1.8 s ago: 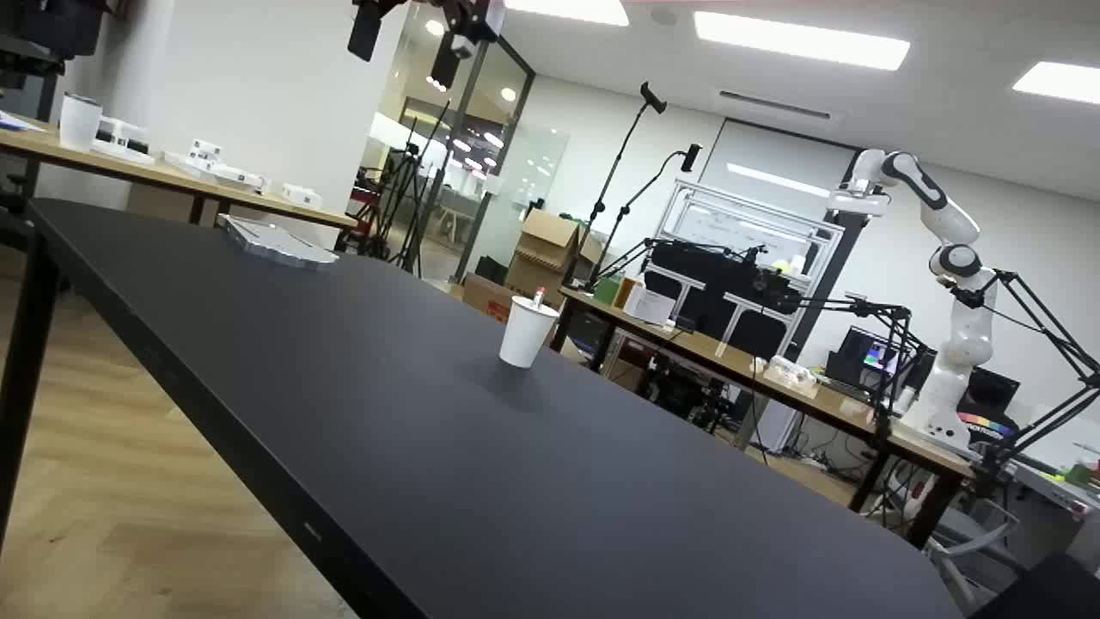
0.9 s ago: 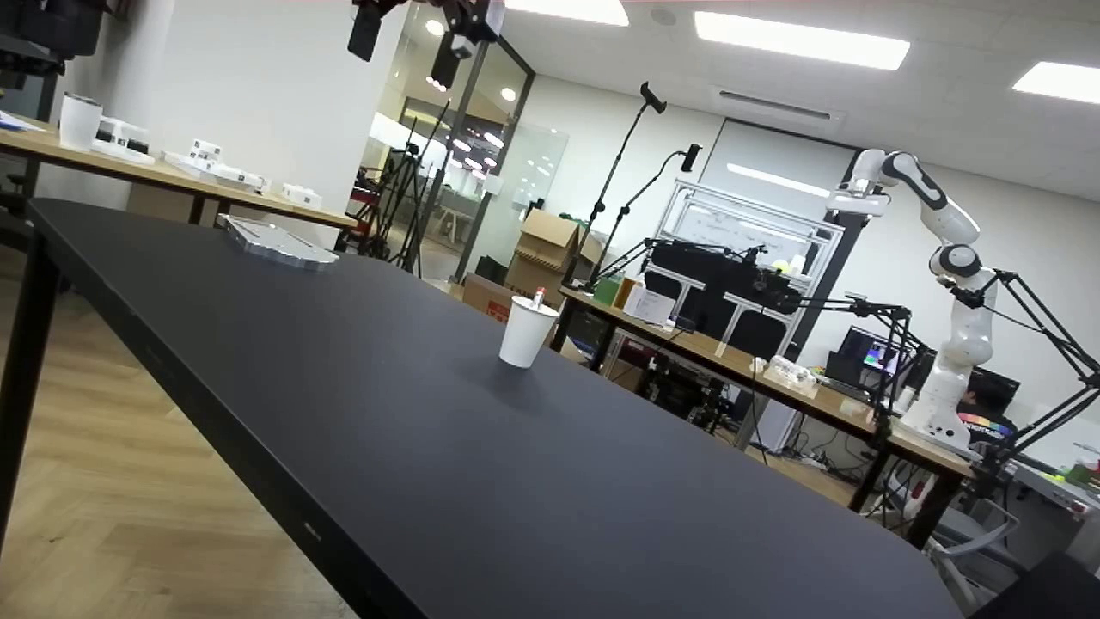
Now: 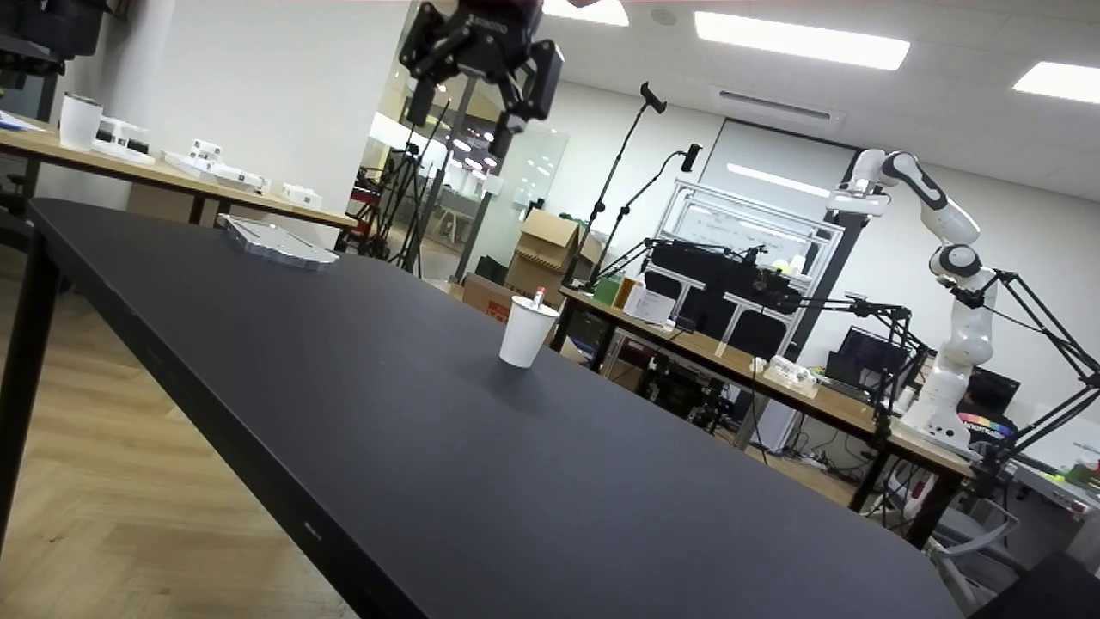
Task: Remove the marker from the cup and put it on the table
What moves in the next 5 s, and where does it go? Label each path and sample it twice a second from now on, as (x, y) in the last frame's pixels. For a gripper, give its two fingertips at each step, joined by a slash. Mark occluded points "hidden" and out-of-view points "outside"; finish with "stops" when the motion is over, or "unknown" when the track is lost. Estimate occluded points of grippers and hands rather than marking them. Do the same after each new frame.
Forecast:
gripper: (496, 156)/(422, 127) (544, 247)/(479, 219) (559, 275)/(505, 252) (571, 271)/(519, 250) (571, 271)/(519, 251) (587, 281)/(537, 264) (574, 291)/(527, 273) stops

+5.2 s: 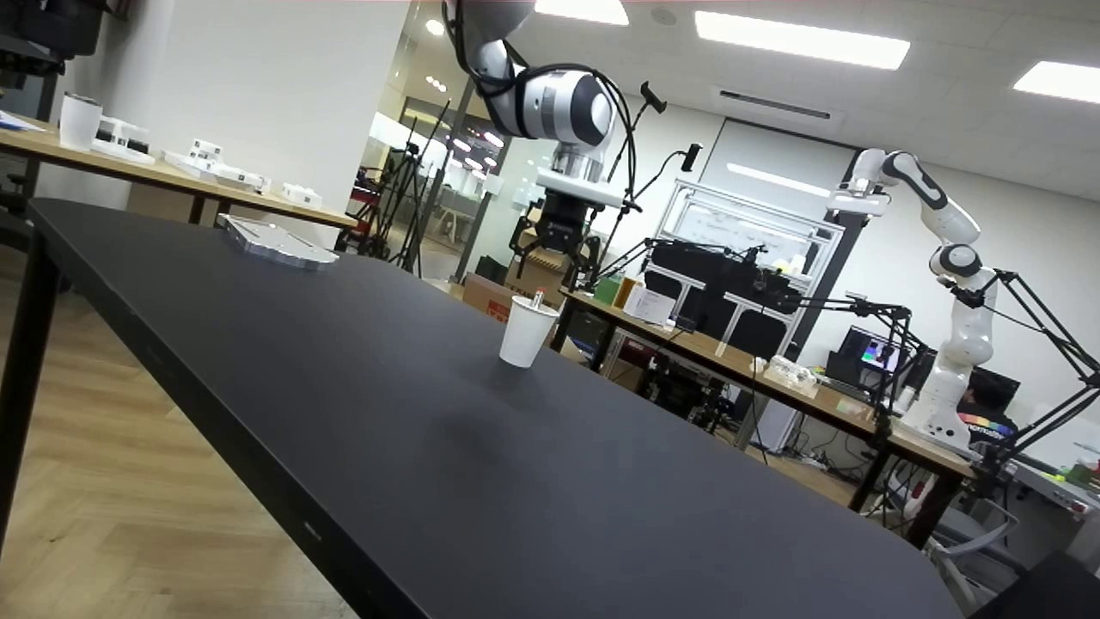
white marker with red cap: (526, 325) (526, 325) (526, 325) (526, 325) (526, 325) (528, 325) (534, 312) (541, 299) (554, 286) (580, 274) (602, 276)
gripper: (569, 292)/(521, 279) (572, 289)/(525, 278) (572, 293)/(525, 283) (568, 295)/(522, 285) (562, 296)/(520, 287) (549, 299)/(530, 295) (545, 298)/(536, 296) (553, 284)/(543, 282) (562, 257)/(552, 254) (586, 231)/(576, 229) (616, 252)/(606, 250)

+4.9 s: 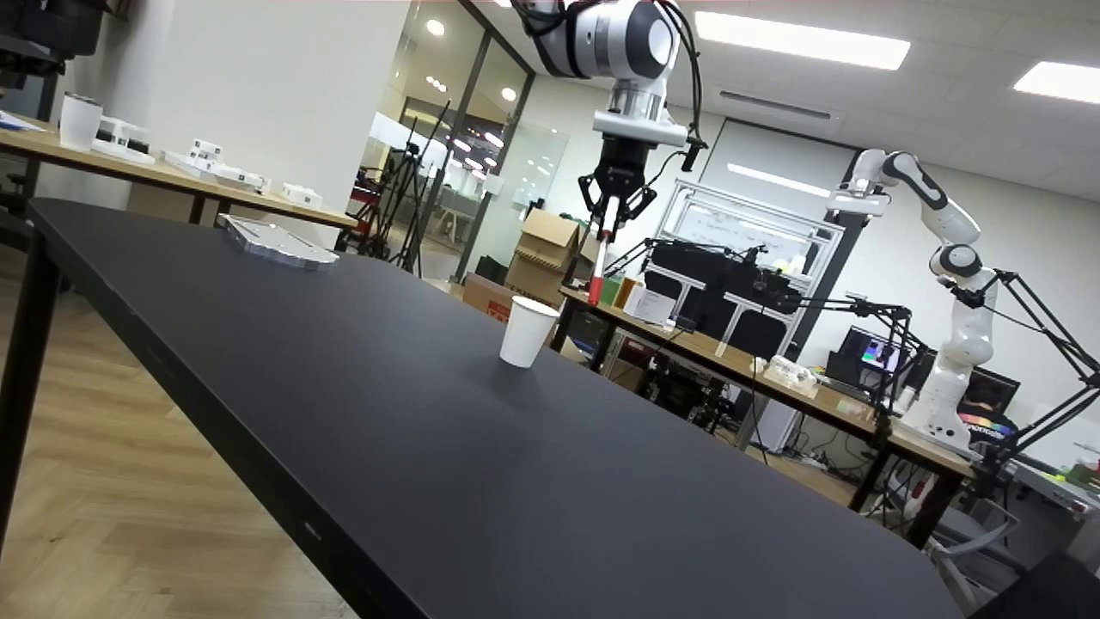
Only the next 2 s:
white marker with red cap: (600, 265) (610, 308) (587, 361) (570, 397) (566, 414)
gripper: (611, 242)/(600, 240) (624, 285)/(613, 282) (606, 336)/(595, 331) (592, 375)/(581, 370) (583, 401)/(572, 395)

